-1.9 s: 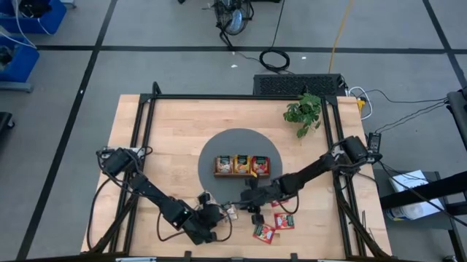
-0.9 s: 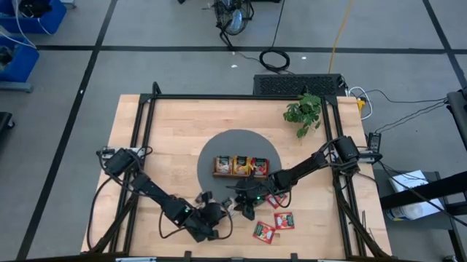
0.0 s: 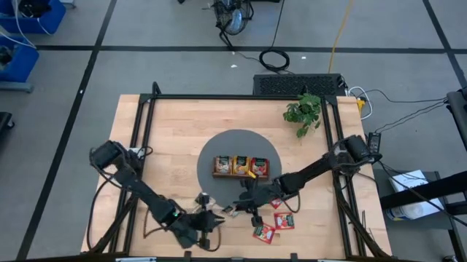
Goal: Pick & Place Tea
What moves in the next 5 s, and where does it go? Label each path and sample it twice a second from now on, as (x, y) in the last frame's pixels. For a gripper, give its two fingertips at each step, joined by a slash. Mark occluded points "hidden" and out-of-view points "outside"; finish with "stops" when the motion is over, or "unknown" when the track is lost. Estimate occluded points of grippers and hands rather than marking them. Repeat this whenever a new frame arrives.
white tea packet: (231, 210) (242, 215) (244, 207) (239, 212) (237, 211) (236, 210) (236, 209) (236, 208) (236, 207) (235, 200) (232, 188)
robot's left gripper: (225, 220)/(225, 222) (224, 204)/(225, 206) (229, 203)/(232, 215) (234, 207)/(235, 218) (231, 204)/(232, 214) (232, 205)/(233, 210) (232, 208)/(232, 208) (231, 207)/(231, 207) (231, 208)/(231, 208) (228, 210)/(228, 214) (214, 221)/(213, 227)
robot's right gripper: (234, 211)/(234, 210) (246, 211)/(246, 211) (248, 206)/(248, 206) (240, 207)/(240, 207) (240, 206)/(240, 206) (240, 209)/(240, 209) (241, 210)/(241, 207) (239, 211)/(239, 201) (237, 211)/(237, 208) (237, 208)/(237, 208) (230, 182)/(230, 182)

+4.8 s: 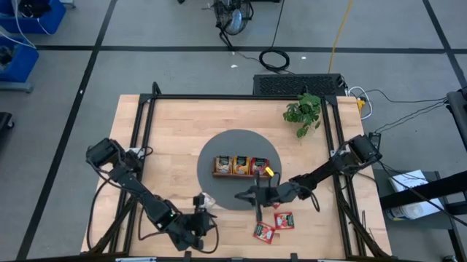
white tea packet: (235, 196) (228, 174) (223, 163) stops
robot's left gripper: (218, 218)/(218, 225) (211, 225)/(211, 226) (212, 224)/(212, 225) (214, 222)/(214, 222) (215, 221)/(215, 221) (215, 221)/(215, 222) (225, 227)/(225, 228) (251, 230)/(251, 231) (258, 222)/(258, 222) stops
robot's right gripper: (234, 195)/(234, 195) (225, 164)/(225, 164) (224, 162)/(224, 162) (225, 163)/(225, 163) (225, 165)/(226, 163) (226, 164)/(228, 158) (266, 189)/(266, 188) (284, 220)/(284, 220) (279, 206)/(279, 206) (276, 192)/(276, 192) (279, 196)/(279, 196)

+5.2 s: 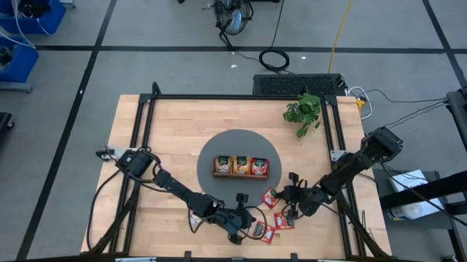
red tea packet: (271, 198) (266, 206) (261, 212) (262, 212) (263, 210) (266, 208) (266, 207) (265, 206) (263, 203) (261, 200) (258, 185)
robot's left gripper: (256, 220)/(256, 220) (255, 220)/(255, 220) (258, 221)/(258, 221) (259, 218)/(259, 218) (257, 215)/(257, 215) (257, 213)/(257, 214) (258, 213)/(257, 214) (258, 213)/(258, 214) (259, 212)/(259, 213) (255, 221)/(255, 221) (237, 228)/(237, 229)
robot's right gripper: (275, 196)/(275, 196) (267, 209)/(267, 209) (263, 211)/(263, 211) (267, 213)/(267, 213) (269, 214)/(269, 210) (276, 207)/(277, 201) (277, 203)/(278, 198) (273, 208)/(275, 202) (272, 209)/(272, 208) (270, 210)/(270, 210) (264, 182)/(264, 182)

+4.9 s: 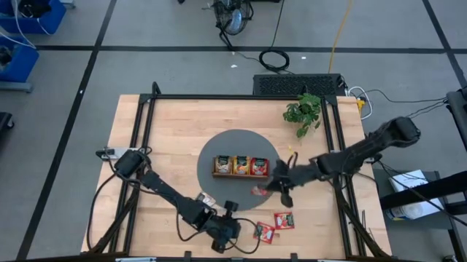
red tea packet: (259, 191) (252, 161) (253, 162) (254, 162) stops
robot's right gripper: (265, 190)/(265, 190) (262, 170)/(262, 170) (263, 166)/(263, 166) (266, 163)/(266, 163) (265, 166)/(265, 166) (262, 167)/(262, 167) (262, 169)/(261, 164) (258, 169)/(258, 164) (257, 166)/(257, 162) (259, 168)/(258, 164) (259, 167)/(259, 167)

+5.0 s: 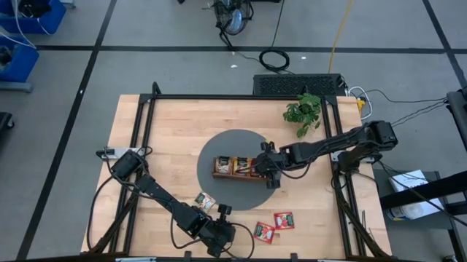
white tea packet: (205, 201) (205, 201) (205, 201) (205, 201) (205, 201) (205, 201) (205, 201) (205, 201) (205, 201) (206, 201) (211, 208)
robot's left gripper: (234, 232)/(234, 232) (234, 232)/(234, 232) (234, 232)/(234, 233) (233, 233)/(233, 233) (221, 236)/(221, 237) (201, 230)/(201, 231) (197, 218)/(198, 219) (198, 224)/(198, 224) (211, 216)/(212, 216) (205, 205)/(206, 205) (216, 218)/(216, 218)
robot's right gripper: (259, 167)/(259, 167) (261, 168)/(261, 168) (258, 169)/(258, 168) (259, 171)/(259, 165) (256, 177)/(255, 170) (244, 211)/(243, 209) (241, 213)/(241, 213) (242, 213)/(242, 213) (245, 219)/(245, 219) stops

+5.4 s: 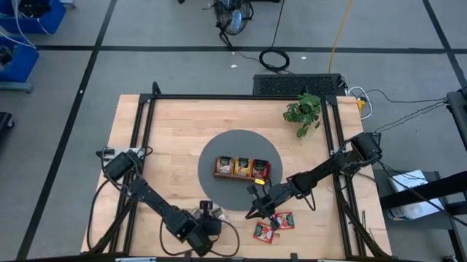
white tea packet: (217, 215) (217, 216) (218, 216) (219, 216) (219, 216) (218, 216) (220, 216) (221, 217) (221, 217) (224, 217) (227, 216)
robot's left gripper: (217, 224)/(217, 224) (209, 221)/(209, 222) (210, 217)/(210, 218) (213, 212)/(213, 213) (222, 226)/(222, 227) (218, 224)/(218, 225) (215, 219)/(215, 220) (216, 220)/(216, 220) (218, 220)/(218, 220) (218, 222)/(218, 222) (214, 231)/(214, 231)
robot's right gripper: (245, 218)/(245, 218) (238, 219)/(238, 219) (229, 216)/(229, 216) (231, 220)/(231, 220) (230, 211)/(230, 211) (230, 211)/(230, 207) (230, 212)/(229, 208) (230, 210)/(230, 206) (227, 211)/(227, 207) (228, 212)/(228, 211) (225, 209)/(225, 209)

